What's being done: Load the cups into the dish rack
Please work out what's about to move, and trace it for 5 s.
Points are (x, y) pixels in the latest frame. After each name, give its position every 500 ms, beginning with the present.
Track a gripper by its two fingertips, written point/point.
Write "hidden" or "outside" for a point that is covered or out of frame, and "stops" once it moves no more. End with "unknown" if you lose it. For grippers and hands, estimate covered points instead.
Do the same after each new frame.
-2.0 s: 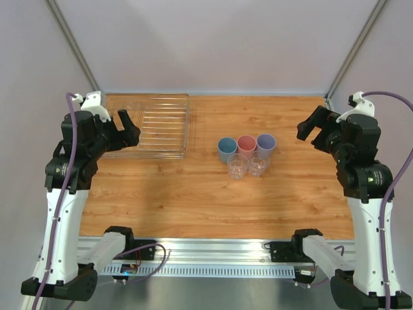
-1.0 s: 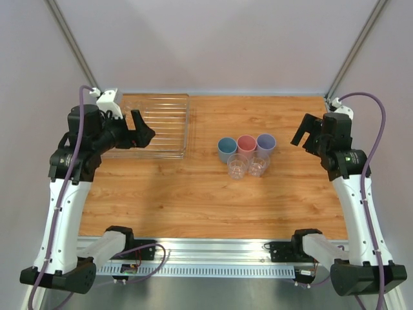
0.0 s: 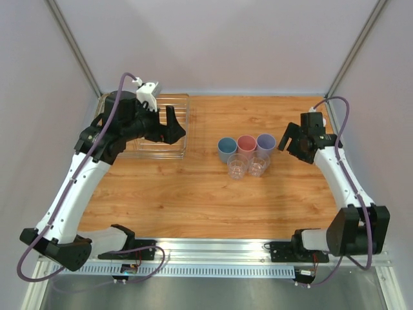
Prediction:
lavender cup: (265, 145) (265, 145) (269, 142) (260, 105) (228, 104) (215, 105) stops
robot's left gripper: (165, 128)/(185, 132) (166, 127)/(187, 132) (170, 129)/(190, 133) (189, 111)/(204, 125) (204, 96)/(215, 118) (209, 100)/(217, 123) (210, 100)/(218, 124) (211, 103)/(218, 123) (211, 100)/(218, 123) (213, 98)/(219, 117) (212, 100)/(219, 119)
robot's right gripper: (280, 149)/(299, 157) (273, 140)/(289, 147) (278, 144)/(278, 144) (272, 104)/(272, 104) (236, 104)/(237, 104) (220, 104)/(220, 104) (219, 103)/(219, 104) (218, 102)/(219, 103) (218, 103)/(218, 103) (218, 102)/(218, 103) (219, 102)/(223, 106)

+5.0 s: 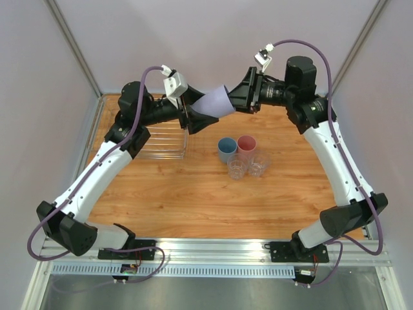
lavender cup: (214, 103) (205, 100) (205, 103) (206, 104) (201, 90) (193, 63) (187, 49) (184, 49) (173, 54) (150, 81) (143, 113)
robot's left gripper: (212, 100)/(218, 119) (202, 96)/(210, 115) (203, 99)/(210, 117) (203, 100)/(210, 119) (177, 86)/(191, 106) (160, 60)/(171, 68) (169, 38)/(179, 53) (180, 32)/(188, 43) (169, 36)/(180, 45) (135, 77)/(156, 78) (135, 101)/(153, 100)
robot's right gripper: (220, 101)/(224, 105) (241, 91)/(248, 96) (218, 88)/(225, 92) (203, 96)/(204, 97) (218, 90)/(218, 91) (209, 46)/(208, 47) (199, 36)/(198, 37) (196, 37)/(195, 37) (208, 47)/(203, 60) (252, 88)/(268, 100) (267, 115)/(292, 122)

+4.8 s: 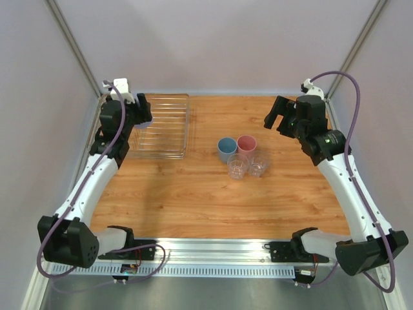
lavender cup: (140, 114) (151, 110) (154, 108) (154, 110) (156, 113) stops
pink cup: (247, 147) (247, 147) (247, 147) (247, 147) (247, 147) (247, 147) (247, 147) (247, 145) (247, 139) (247, 134) (242, 123)
robot's left gripper: (131, 105)/(149, 104) (144, 105)/(161, 104) (145, 99)/(160, 97) (145, 102)/(159, 99) (144, 105)/(159, 101) (143, 105)/(161, 101) (142, 95)/(161, 93) (146, 91)/(168, 92) (162, 129)/(183, 133) (163, 133)/(183, 137) (181, 111)/(201, 120)
robot's right gripper: (266, 119)/(289, 126) (269, 112)/(292, 119) (272, 108)/(296, 115) (272, 109)/(295, 116) (271, 109)/(295, 116) (271, 110)/(295, 116) (273, 109)/(296, 116) (270, 119)/(291, 125) (257, 136)/(270, 138) (256, 140)/(256, 140) (259, 114)/(259, 114)

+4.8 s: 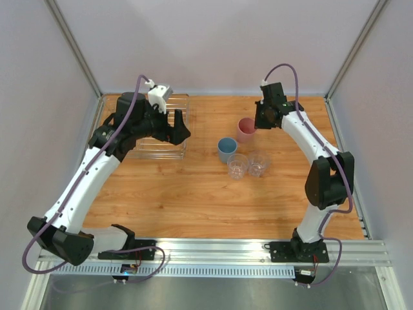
pink cup: (247, 130) (231, 107) (218, 103) (210, 107) (208, 109) (206, 110) (206, 116) (213, 115) (212, 95) (205, 91) (198, 91)
robot's left gripper: (171, 127)/(190, 134) (191, 101)/(210, 114) (188, 105)/(199, 131) (202, 99)/(210, 126) (207, 104)/(212, 124) (202, 108)/(208, 127) (202, 114)/(208, 132) (202, 115)/(207, 133) (176, 99)/(188, 118) (180, 87)/(189, 94) (186, 84)/(191, 83)
robot's right gripper: (256, 127)/(257, 127) (244, 97)/(244, 97) (233, 100)/(233, 100) (226, 106)/(226, 106) (225, 107)/(225, 107) (236, 96)/(247, 101) (211, 111)/(222, 113) (208, 111)/(208, 111) (221, 91)/(221, 91) (212, 79)/(212, 79) (207, 87)/(207, 87)

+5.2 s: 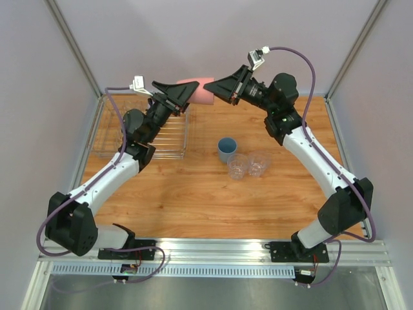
pink cup: (196, 91) (195, 89) (195, 89) (193, 94) (179, 106) (168, 115) (171, 113) (176, 110) stops
robot's left gripper: (195, 90)/(196, 81) (187, 86)/(187, 72) (186, 83)/(186, 73) (182, 83)/(184, 73) (161, 89)/(173, 84) (159, 98)/(174, 99) (165, 97)/(178, 97) (169, 96)/(182, 97) (170, 97)/(183, 98) (162, 87)/(182, 88) (139, 89)/(163, 90)
robot's right gripper: (205, 85)/(205, 85) (204, 84)/(204, 84) (203, 83)/(203, 83) (202, 78)/(210, 88) (227, 90)/(242, 100) (243, 113)/(261, 122) (260, 109)/(279, 118) (265, 108)/(284, 118) (264, 109)/(283, 118) (246, 125)/(264, 127) (235, 143)/(246, 141)

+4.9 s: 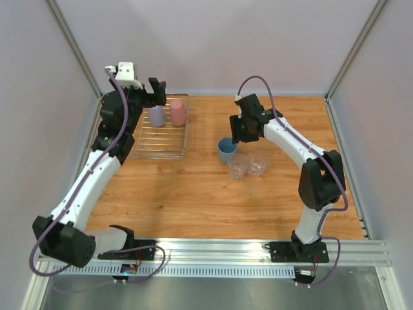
blue cup: (227, 149) (227, 149) (218, 131) (202, 96) (192, 87) (186, 89) (181, 89) (162, 100) (157, 129) (154, 131) (153, 133)
robot's left gripper: (140, 81)/(165, 82) (145, 114)/(167, 115) (151, 122)/(169, 116) (169, 116)/(169, 99) (183, 95)/(173, 79) (183, 86)/(173, 69) (178, 83)/(172, 70) (148, 85)/(157, 76) (147, 119)/(163, 119) (144, 110)/(160, 110) (143, 122)/(158, 120)
robot's right gripper: (234, 142)/(245, 141) (233, 147)/(241, 145) (226, 130)/(227, 130) (210, 86)/(210, 86) (199, 87)/(199, 87) (191, 89)/(192, 89) (189, 92)/(198, 95) (237, 97)/(253, 105) (252, 122)/(271, 128) (257, 123)/(277, 129) (258, 122)/(277, 128)

